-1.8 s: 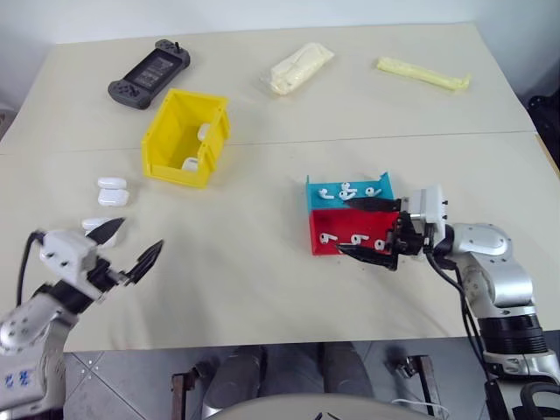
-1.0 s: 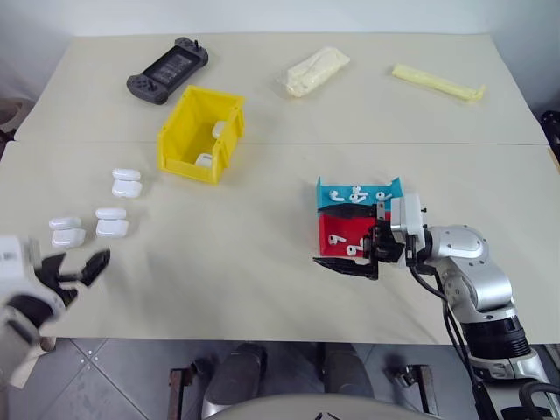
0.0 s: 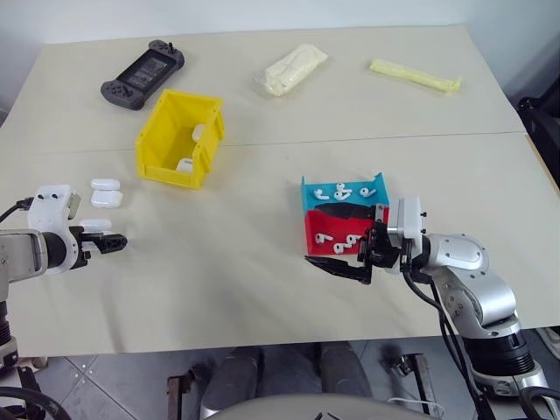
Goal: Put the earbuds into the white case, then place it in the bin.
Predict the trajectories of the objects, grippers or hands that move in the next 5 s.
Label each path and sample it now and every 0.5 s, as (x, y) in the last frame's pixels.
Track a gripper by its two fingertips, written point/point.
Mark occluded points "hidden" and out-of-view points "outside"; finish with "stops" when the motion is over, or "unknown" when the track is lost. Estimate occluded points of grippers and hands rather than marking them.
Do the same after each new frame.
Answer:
white earbud charging case: (97, 234) (167, 229) (255, 223) (317, 229) (323, 234) stops
white earbud: (379, 244) (382, 245) (385, 247) (388, 247) stops
white earbud: (367, 192) (371, 193) (375, 194) (378, 195) (385, 197) stops
red and teal tray: (349, 216) (353, 217) (357, 217) (360, 217) (366, 219) stops
left gripper: (77, 226)/(127, 241) (156, 223)/(190, 243) (248, 214)/(273, 247) (313, 216)/(329, 258) (319, 221)/(335, 264) stops
right gripper: (314, 207)/(304, 257) (355, 212)/(340, 259) (405, 219)/(385, 262) (443, 230)/(420, 271) (411, 226)/(402, 272) (399, 227)/(392, 265) (390, 229)/(385, 256) (390, 232)/(380, 258) (391, 237)/(381, 258) (390, 240)/(382, 258) (389, 243)/(383, 257)

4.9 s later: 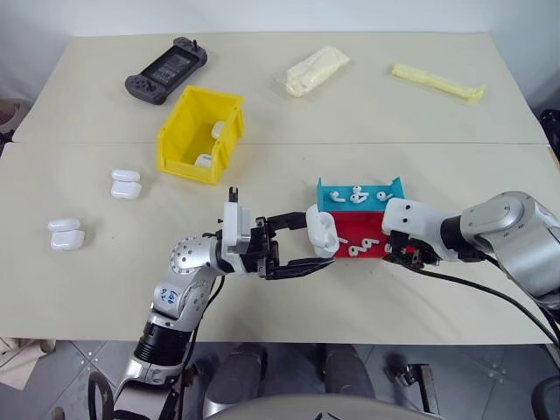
white earbud charging case: (322, 231) (320, 232) (318, 232) (319, 224) (319, 222) (320, 220) (323, 220) (313, 219) (303, 220) (310, 224) (316, 223)
white earbud: (392, 249) hidden (386, 218) (361, 184) (341, 192) (326, 198) (330, 204) (318, 207) (306, 210) (312, 214) (318, 213)
left gripper: (318, 217)/(335, 260) (317, 218)/(332, 261) (314, 218)/(330, 263) (316, 210)/(332, 255) (315, 209)/(331, 252) (315, 208)/(330, 251) (319, 207)/(334, 251) (309, 207)/(325, 248) (299, 209)/(314, 248) (306, 212)/(321, 251) (312, 211)/(327, 249)
right gripper: (389, 242)/(382, 258) (391, 241)/(387, 251) (385, 212)/(379, 224) (362, 172)/(353, 185) (342, 181)/(334, 192) (327, 188)/(319, 199) (333, 182)/(321, 205) (401, 200)/(381, 232) (442, 198)/(421, 235) (395, 163)/(387, 203) (377, 170)/(377, 201)

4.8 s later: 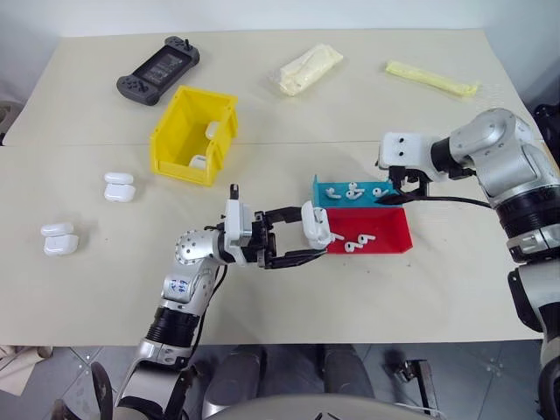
white earbud charging case: (316, 225) (315, 221) (315, 220) (319, 218) (324, 216) (327, 213) (328, 213) (325, 211) (322, 212) (315, 214) (309, 215)
white earbud: (318, 214) (318, 211) (318, 210) (322, 208) (327, 206) (332, 203) (333, 201) (330, 201) hidden hidden hidden
white earbud: (380, 192) (382, 192) (382, 192) (378, 190) (373, 189) (359, 200) (341, 211) (333, 216) hidden hidden hidden
left gripper: (312, 213)/(327, 251) (312, 209)/(326, 247) (312, 208)/(326, 246) (316, 206)/(331, 243) (320, 203)/(335, 241) (324, 201)/(339, 238) (325, 200)/(339, 237) (322, 201)/(336, 236) (317, 200)/(330, 236) (311, 200)/(321, 236) (305, 199)/(312, 236)
right gripper: (377, 164)/(374, 201) (377, 179)/(381, 200) (378, 184)/(382, 198) (375, 183)/(376, 196) (373, 182)/(370, 194) (362, 192)/(355, 203) (343, 204)/(336, 214) (332, 206)/(328, 227) (343, 215)/(337, 230) (337, 223)/(333, 232) (332, 230)/(330, 234)

